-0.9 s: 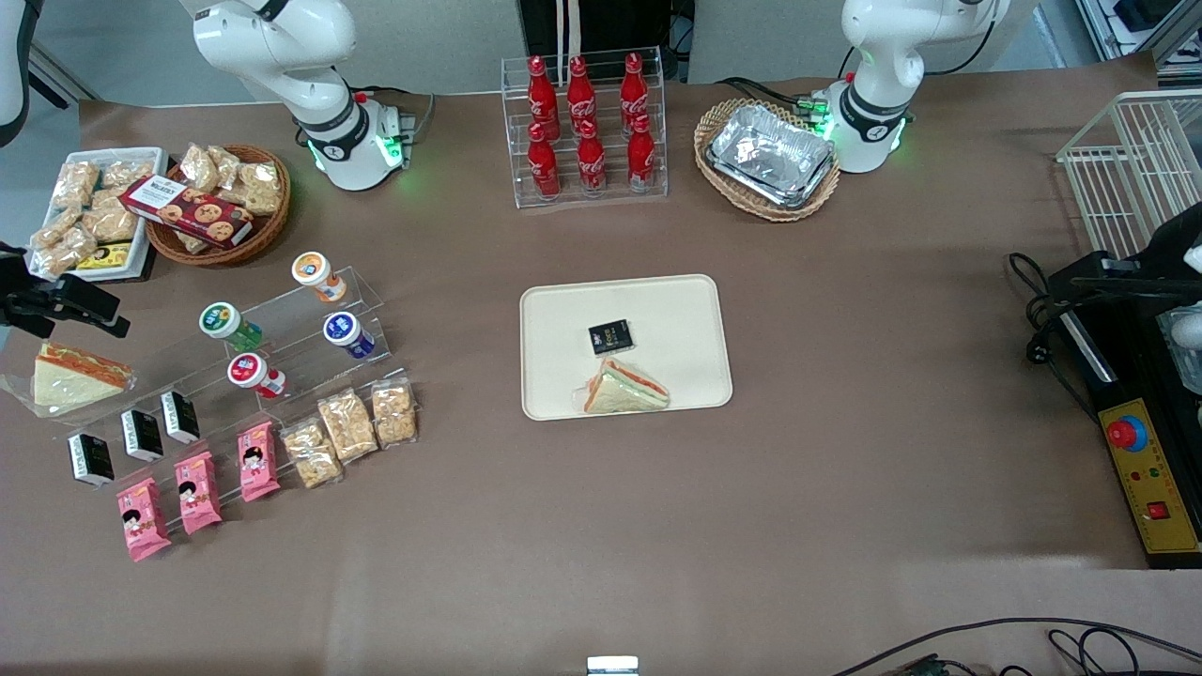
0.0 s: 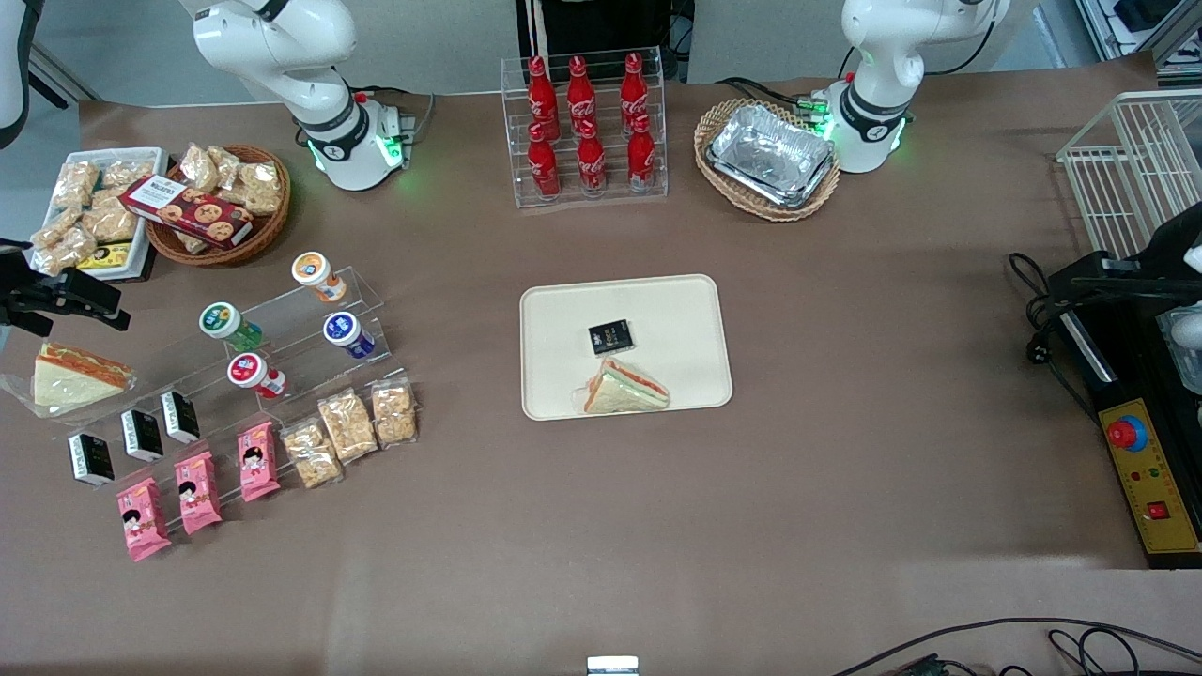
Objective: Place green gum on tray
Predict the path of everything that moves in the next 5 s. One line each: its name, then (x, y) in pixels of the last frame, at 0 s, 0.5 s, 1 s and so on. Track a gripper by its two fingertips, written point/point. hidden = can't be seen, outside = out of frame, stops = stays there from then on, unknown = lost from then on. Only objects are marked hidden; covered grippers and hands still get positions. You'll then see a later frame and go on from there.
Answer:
green gum bottle: (231, 327) (231, 327) (231, 327) (231, 327) (231, 327) (231, 327) (231, 327) (230, 327) (228, 327) (211, 310) (168, 269)
gripper: (56, 329)/(127, 323) (51, 323)/(123, 316) (84, 286)/(151, 279) (121, 263)/(184, 255) (164, 310)/(222, 302) (197, 328)/(251, 321) (202, 326)/(256, 320) (205, 328)/(252, 321) (209, 327)/(243, 322) (193, 314)/(228, 309) (115, 258)/(159, 251)

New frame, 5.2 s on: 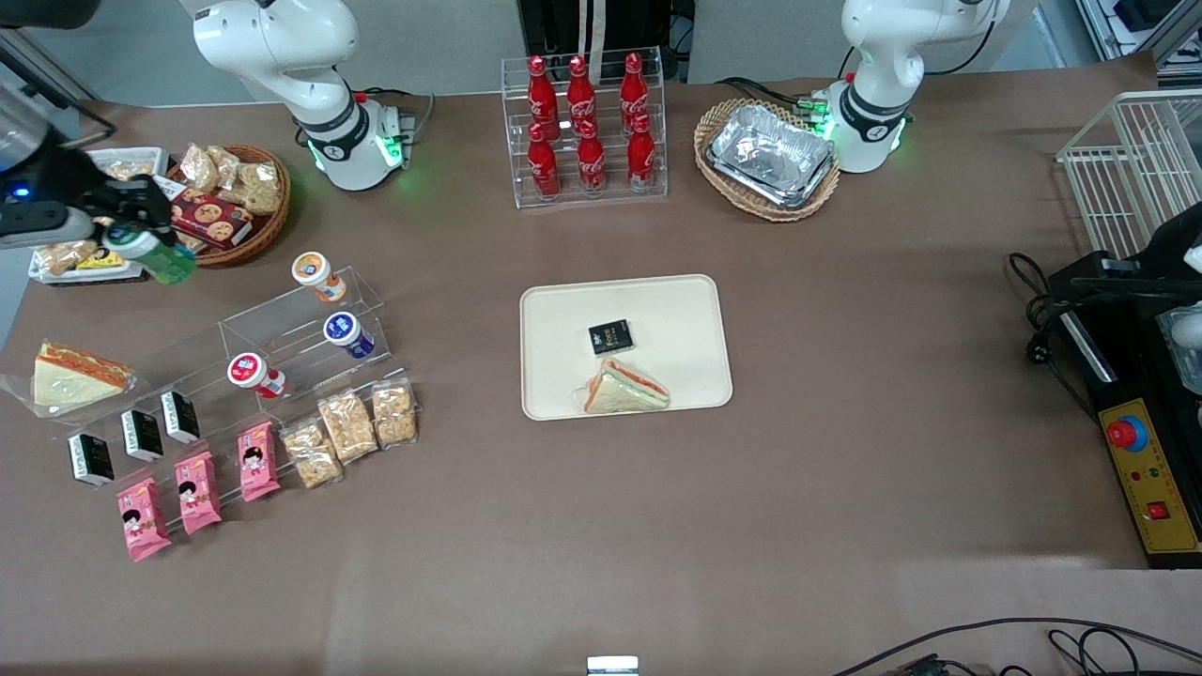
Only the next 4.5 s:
green gum bottle: (150, 252) (319, 271) (464, 298) (525, 315) hidden hidden (548, 304) stops
gripper: (129, 246)/(175, 240) (313, 231)/(354, 231) (455, 294)/(490, 295) (506, 316)/(537, 315) (529, 305)/(558, 302) (535, 304)/(565, 300) (518, 311)/(566, 306) (420, 327)/(482, 326) (257, 368)/(325, 363) (128, 363)/(198, 363)

